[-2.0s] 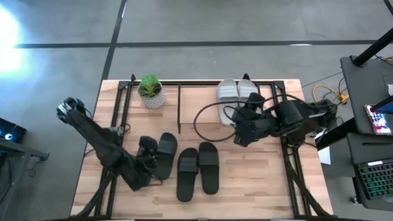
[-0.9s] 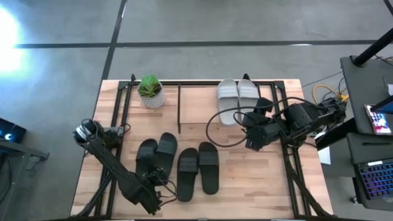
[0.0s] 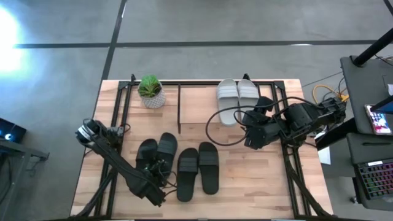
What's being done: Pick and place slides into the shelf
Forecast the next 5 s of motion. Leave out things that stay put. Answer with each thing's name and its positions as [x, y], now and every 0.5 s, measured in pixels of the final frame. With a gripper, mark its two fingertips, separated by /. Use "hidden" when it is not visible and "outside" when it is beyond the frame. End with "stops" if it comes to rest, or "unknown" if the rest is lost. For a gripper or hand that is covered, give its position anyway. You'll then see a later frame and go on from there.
black slide sandal: [165, 157] [165, 157] [165, 157] [165, 156] [168, 146] [180, 124] [200, 105] [207, 103] [211, 106] stops
robot's left gripper: [163, 154]/[165, 161] [162, 148]/[165, 154] [162, 144]/[164, 150] [163, 144]/[163, 144] [159, 137]/[159, 137] [187, 94]/[187, 94] [199, 87]/[199, 87] [205, 92]/[205, 92] [209, 90]/[211, 93] [210, 90]/[215, 99] [209, 87]/[212, 96]
robot's right gripper: [242, 126]/[246, 114] [242, 126]/[246, 114] [243, 125]/[247, 113] [243, 125]/[248, 113] [245, 123]/[250, 111] [249, 112]/[255, 101] stops

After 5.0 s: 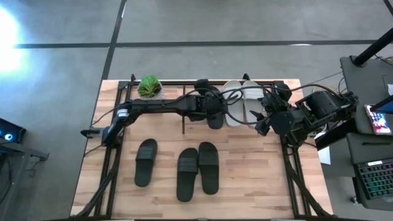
black slide sandal: [146, 162] [146, 162] [146, 162] [146, 162] [146, 162] [146, 162] [146, 161] [146, 159] [146, 156] [159, 142] [187, 104]
robot's left gripper: [209, 87]/[212, 96] [211, 92]/[214, 103] [205, 100]/[209, 112] [162, 129]/[164, 142] [142, 157]/[145, 168] [140, 154]/[145, 163] [141, 150]/[145, 160] [141, 147]/[143, 151] [142, 144]/[142, 144] [158, 125]/[158, 125] [184, 89]/[184, 89]

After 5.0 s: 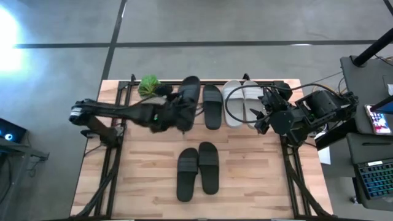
black slide sandal: [187, 104] [196, 106] [194, 100] [193, 101] [190, 94] [185, 101] [189, 102] [193, 104] [192, 105] [194, 106] [198, 104]
robot's left gripper: [184, 89]/[184, 89] [192, 92]/[192, 92] [187, 87]/[187, 87] [186, 89]/[186, 89] [184, 81]/[184, 81] [181, 87]/[181, 87] [191, 89]/[191, 89] [197, 89]/[197, 89] [190, 94]/[190, 94] [196, 91]/[196, 91] [197, 92]/[197, 92]

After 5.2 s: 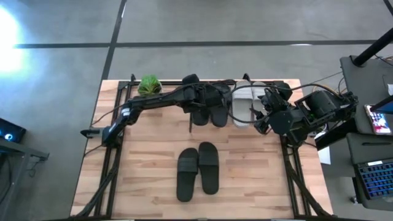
black slide sandal: [220, 105] [222, 104] [222, 104] [222, 105] [222, 106] [223, 106] [224, 106] [226, 106] stops
black slide sandal: [200, 103] [202, 102] [202, 104] [203, 108] [204, 112] [206, 112] stops
robot's left gripper: [200, 90]/[200, 90] [201, 88]/[202, 88] [201, 89]/[204, 93] [202, 94]/[206, 103] [201, 97]/[203, 107] [191, 102]/[196, 112] [186, 101]/[191, 107] [191, 95]/[195, 100] [187, 96]/[190, 101] [191, 98]/[194, 104] [195, 104]/[196, 110]

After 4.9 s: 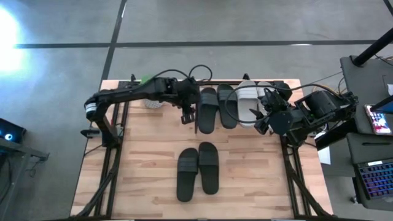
black slide sandal: [208, 110] [208, 110] [211, 110] [211, 110] [211, 110] [211, 110] [211, 110] [211, 110] [216, 109] stops
robot's left gripper: [194, 104]/[195, 110] [200, 105]/[202, 111] [204, 104]/[205, 111] [192, 102]/[194, 108] [198, 96]/[200, 102] [198, 95]/[200, 101] [196, 89]/[197, 96] [202, 98]/[204, 104] [198, 99]/[200, 105] [196, 86]/[198, 92] [186, 85]/[188, 92]
robot's right gripper: [250, 109]/[258, 98] [250, 110]/[257, 100] [250, 110]/[258, 99] [250, 109]/[258, 99] [250, 109]/[258, 99] [250, 109]/[258, 99] [250, 109]/[258, 99] [250, 109]/[258, 99] [250, 109]/[258, 100] [250, 108]/[259, 100] [256, 111]/[264, 104]

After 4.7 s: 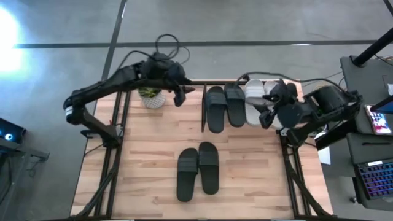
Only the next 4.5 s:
robot's left gripper: [191, 83]/[193, 89] [184, 89]/[185, 96] [176, 99]/[178, 104] [189, 101]/[190, 107] [200, 106]/[202, 111] [198, 103]/[200, 108] [193, 101]/[195, 106] [188, 102]/[191, 106] [171, 111]/[173, 116] [165, 109]/[167, 114]
robot's right gripper: [254, 104]/[262, 96] [258, 115]/[266, 108] [276, 100]/[276, 100] [275, 108]/[275, 108] [271, 105]/[271, 105] [275, 105]/[275, 105] [259, 103]/[259, 103] [229, 97]/[229, 97] [208, 103]/[208, 103] [211, 104]/[211, 103]

